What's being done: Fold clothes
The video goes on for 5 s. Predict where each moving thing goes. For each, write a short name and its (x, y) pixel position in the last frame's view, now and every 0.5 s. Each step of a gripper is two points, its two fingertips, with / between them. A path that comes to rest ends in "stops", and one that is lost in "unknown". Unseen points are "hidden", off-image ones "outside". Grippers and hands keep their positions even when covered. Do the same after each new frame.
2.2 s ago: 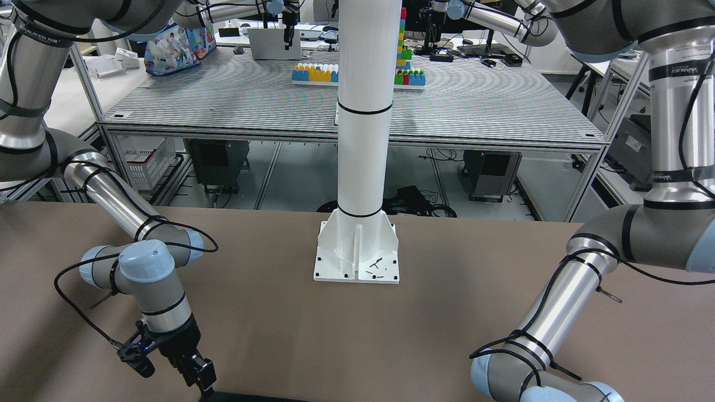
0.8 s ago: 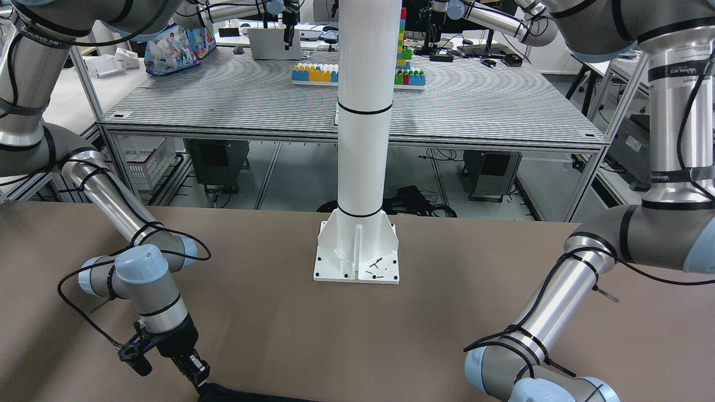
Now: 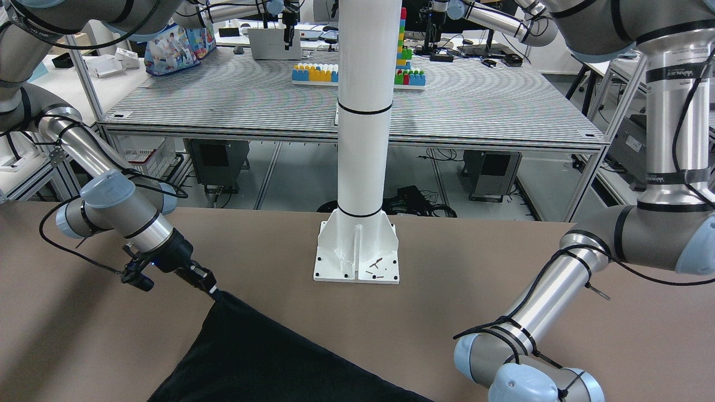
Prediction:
black T-shirt: (264, 364) (271, 356) (275, 353) (275, 353) (275, 353) (275, 353) (276, 354) (292, 357) (309, 361) (320, 365) (324, 369)
left gripper: (214, 296)/(218, 294) (257, 259)/(261, 255) (278, 250)/(283, 244) (280, 260)/(286, 255) (282, 269)/(289, 265) (281, 270)/(287, 266) (280, 270)/(285, 267) (273, 280)/(286, 278) (267, 289)/(287, 288) (269, 301)/(295, 303) (286, 318)/(315, 324)

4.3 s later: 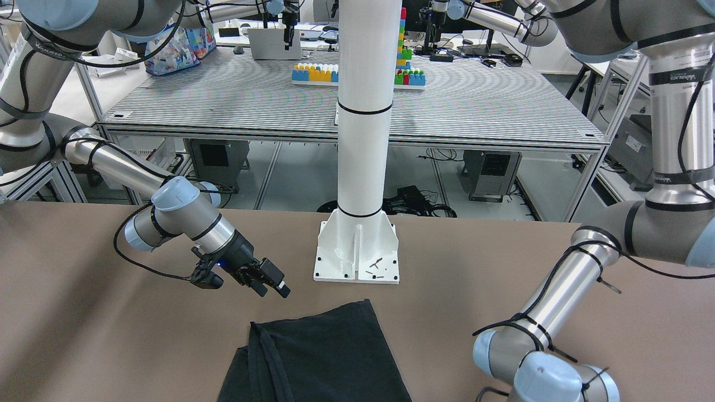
black T-shirt: (318, 363) (323, 367) (327, 371) (330, 373) (332, 372) (333, 372) (333, 372) (334, 372) (334, 372) (311, 364) (302, 361)
left gripper: (263, 295)/(287, 295) (279, 311)/(307, 316) (296, 327)/(327, 337) (303, 334)/(330, 342) (304, 333)/(323, 338) (302, 336)/(314, 338) (295, 342)/(305, 342) (293, 345)/(301, 345) (291, 347)/(297, 347) (264, 325)/(268, 325) (245, 322)/(264, 323)

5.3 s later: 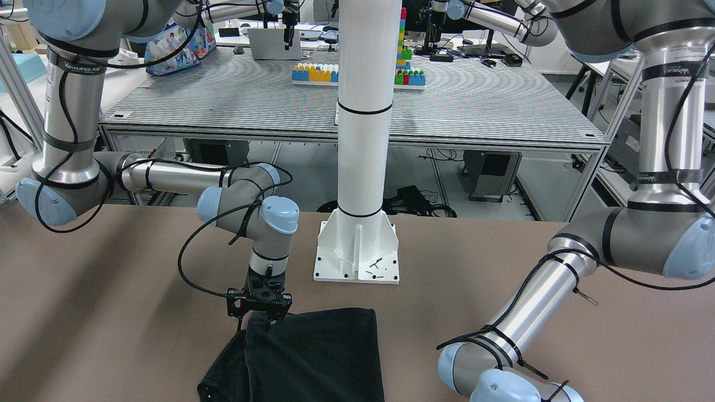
black T-shirt: (302, 361) (295, 362) (289, 363) stops
left gripper: (239, 327)/(269, 328) outside outside outside outside outside (227, 364)/(245, 370) (225, 361)/(240, 364) (221, 354)/(232, 353) (222, 351)/(229, 348) (224, 349)/(230, 347)

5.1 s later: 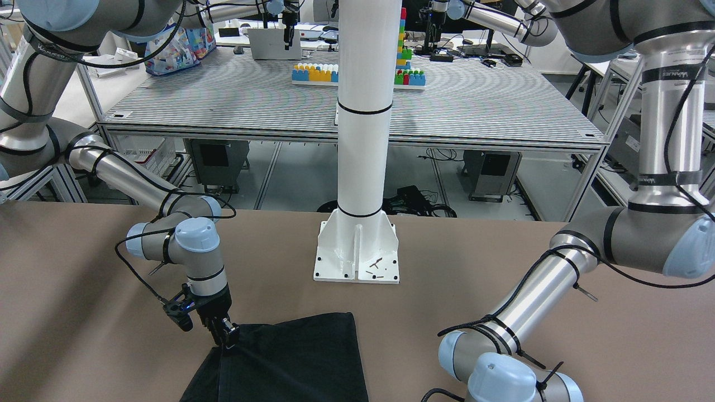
black T-shirt: (285, 364) (294, 363) (304, 362) (313, 361) stops
left gripper: (225, 348)/(230, 346) (242, 340)/(248, 338) (260, 332)/(265, 330) (277, 324)/(283, 321) stops
right gripper: outside outside outside (427, 399)/(461, 401) (402, 350)/(429, 352) (382, 308)/(400, 309) (385, 310)/(398, 311) (388, 315)/(398, 316) (390, 319)/(399, 321) stops

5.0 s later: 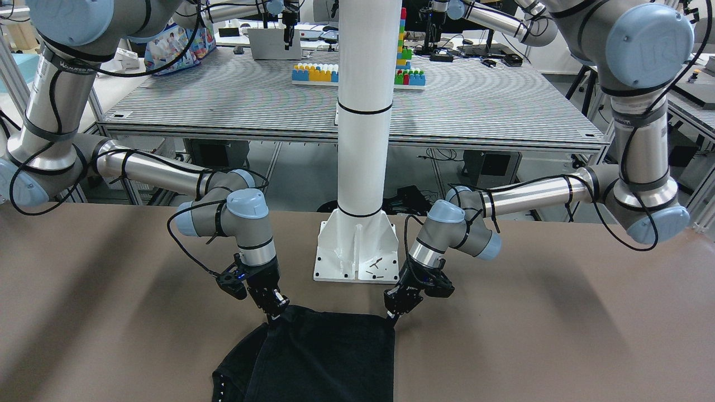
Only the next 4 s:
black T-shirt: (314, 361) (309, 355) (297, 372) (287, 386) hidden hidden hidden hidden hidden
left gripper: (274, 320)/(279, 318) (268, 306)/(274, 304) (250, 352)/(257, 349) (234, 392)/(241, 389) outside outside outside outside outside
right gripper: (391, 320)/(394, 322) (385, 315)/(389, 316) (384, 360)/(389, 361) (382, 399)/(389, 401) outside outside outside outside outside

